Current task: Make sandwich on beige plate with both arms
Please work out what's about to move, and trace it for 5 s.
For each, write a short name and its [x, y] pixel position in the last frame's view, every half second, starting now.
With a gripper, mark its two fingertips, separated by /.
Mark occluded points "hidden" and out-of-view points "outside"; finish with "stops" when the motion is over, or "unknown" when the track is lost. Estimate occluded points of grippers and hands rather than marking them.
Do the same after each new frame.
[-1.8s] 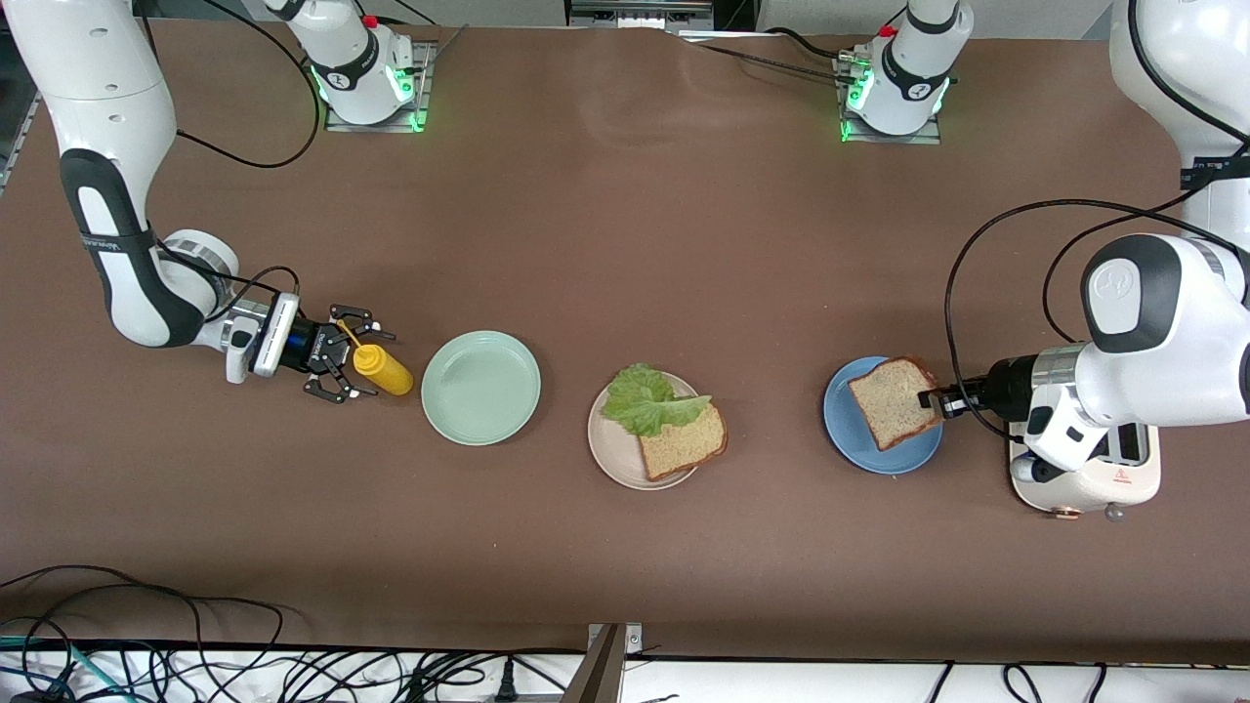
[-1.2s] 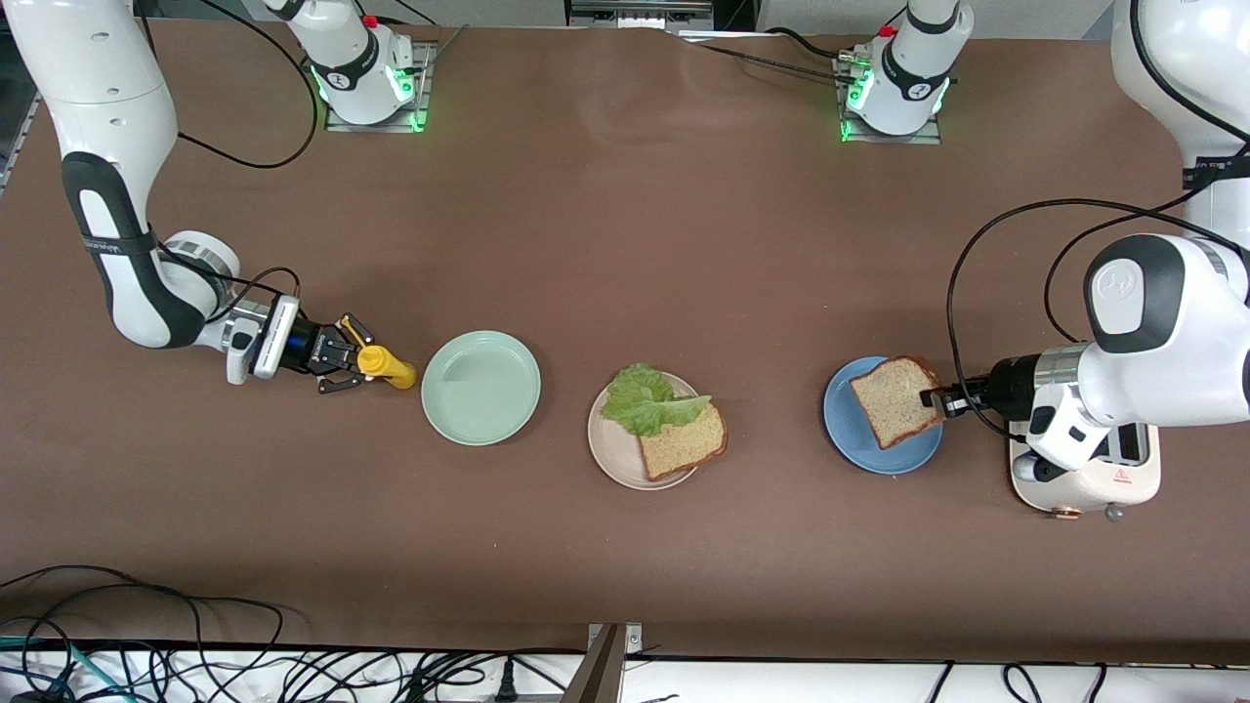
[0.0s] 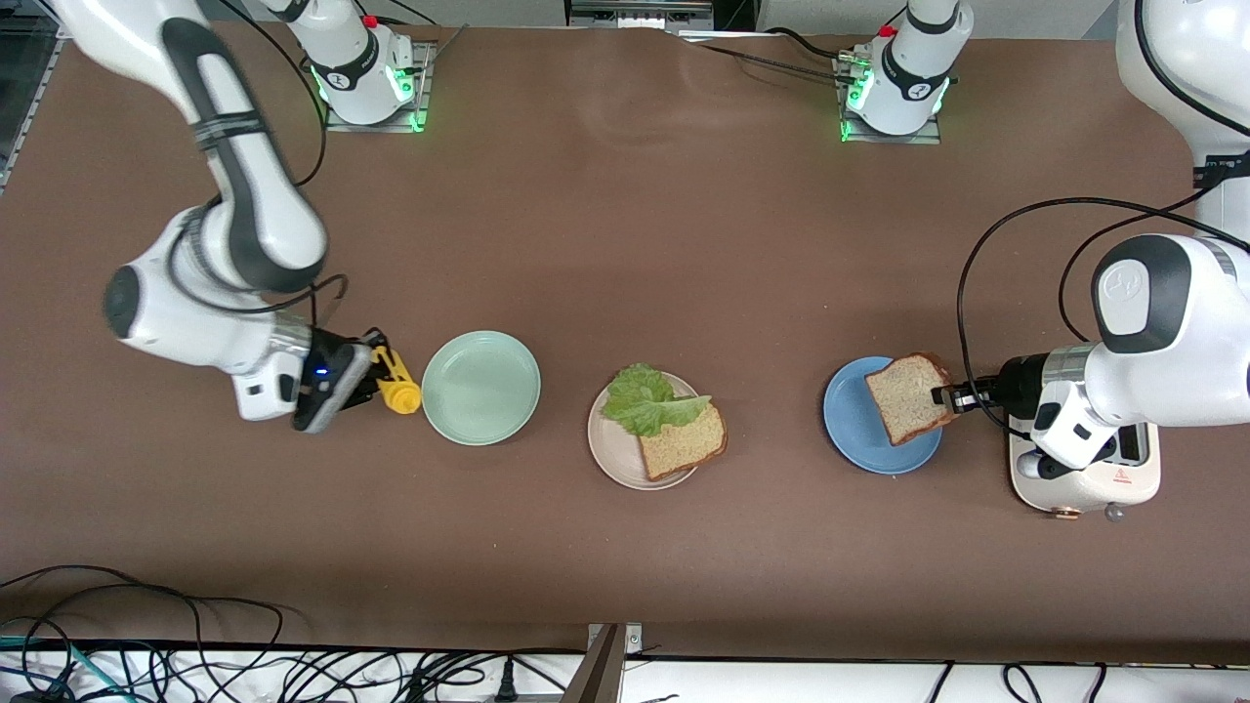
yellow mustard bottle: [398, 391] [433, 393] [467, 396] [501, 398] [503, 399] [505, 400] [506, 400] [470, 401] [435, 402] [396, 399] [352, 377]
bread slice: [908, 398] [908, 398] [908, 398] [908, 398] [908, 398] [908, 398] [908, 398] [903, 397] [888, 396] [859, 394] [814, 387]
robot's left gripper: [933, 394]/[938, 393] [933, 394]/[938, 392] [934, 394]/[938, 392] [933, 394]/[938, 392] [933, 394]/[938, 392] [933, 394]/[938, 392] [933, 394]/[938, 392] [932, 393]/[937, 392] [917, 391]/[922, 389] [887, 391]/[891, 389] [855, 388]/[858, 386]
robot's right gripper: [398, 386]/[400, 384] [451, 378]/[452, 376] [480, 396]/[481, 394] [505, 407]/[505, 405] [510, 412]/[510, 410] [530, 410]/[530, 409] [513, 411]/[513, 409] [445, 397]/[447, 396] [423, 386]/[425, 384] [394, 396]/[395, 394] [359, 381]/[359, 379]

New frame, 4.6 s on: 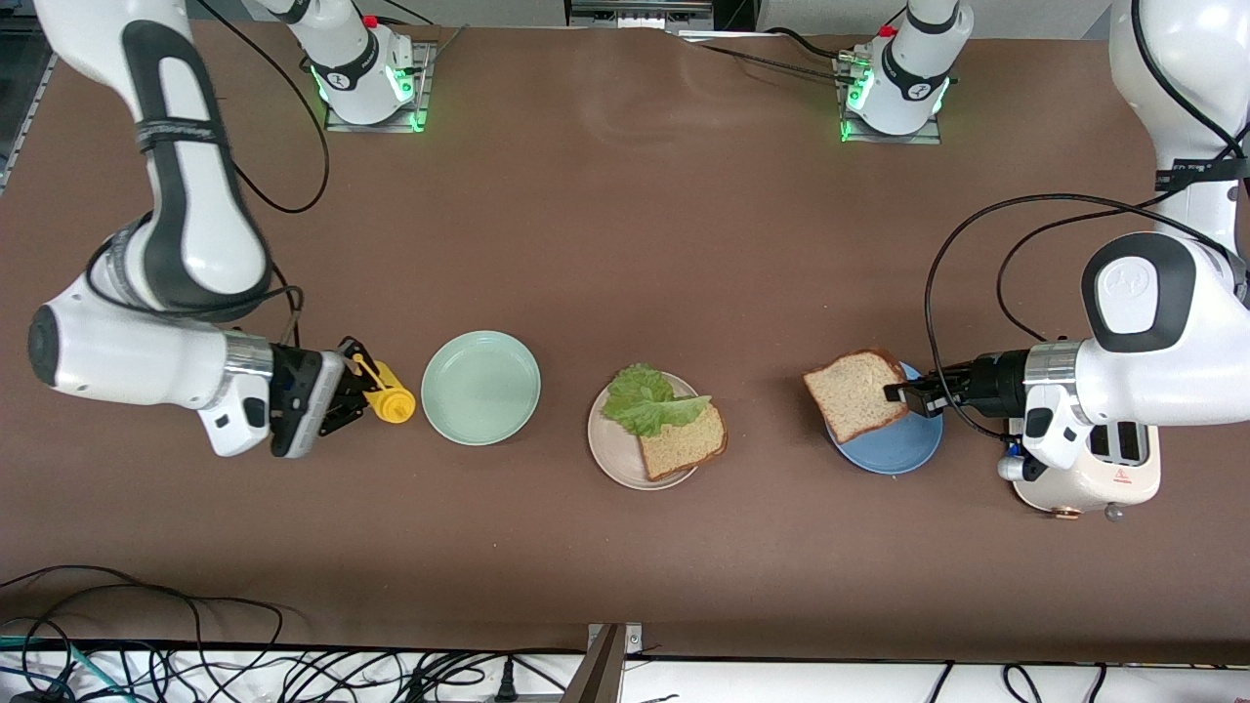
yellow mustard bottle: [391, 398] [348, 374] [352, 364] [359, 364] [366, 370] stops
bread slice: [855, 394] [809, 386] [730, 386] [684, 394] [664, 403] [660, 410] [656, 416] [670, 423] stops
robot's left gripper: [884, 391]/[888, 389] [848, 387]/[851, 384] [753, 384]/[756, 382] [710, 392]/[714, 391] [684, 401]/[688, 399] [683, 407]/[687, 405] [676, 413]/[680, 411] [689, 429]/[709, 420] [706, 437]/[745, 424] [738, 442]/[782, 430] [781, 426]/[831, 419]
robot's right gripper: [391, 396]/[392, 394] [355, 379]/[356, 377] [365, 366]/[365, 364] [370, 367]/[370, 365] [376, 371]/[376, 369] [383, 377]/[384, 372] [373, 395]/[379, 355] [329, 392]/[338, 341] [264, 362]/[277, 311] [202, 328]/[226, 279] [172, 295]/[217, 264]

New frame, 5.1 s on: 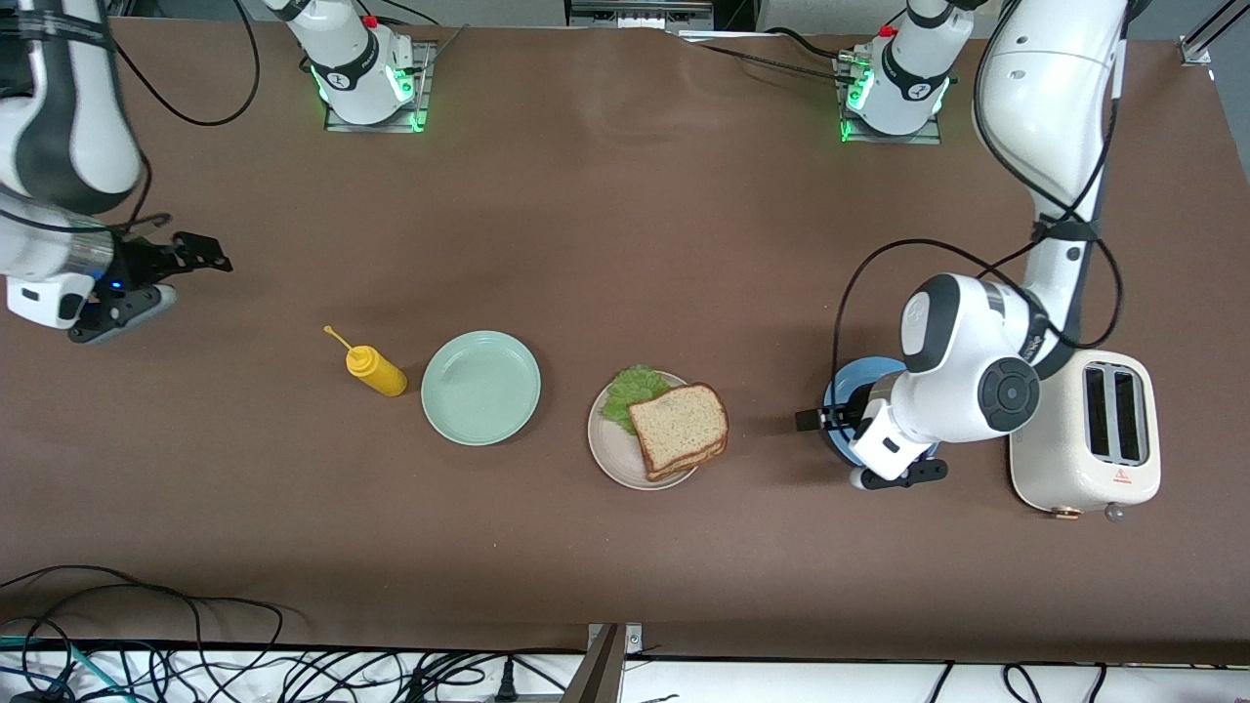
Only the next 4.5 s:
robot's left gripper: [798, 421]/[849, 415] [849, 402]/[905, 397] [893, 395]/[952, 390] [949, 369]/[1012, 368] [975, 343]/[1043, 343] [1021, 295]/[1093, 296] [1033, 234]/[1113, 238] [1030, 209]/[1111, 214] [1015, 233]/[1092, 238] [1027, 234]/[1105, 239]
robot's right gripper: [174, 292]/[225, 267] [199, 293]/[261, 302] [118, 308]/[180, 326] [81, 259]/[155, 271] [83, 261]/[157, 265] [80, 238]/[154, 242] [81, 224]/[156, 227] stops

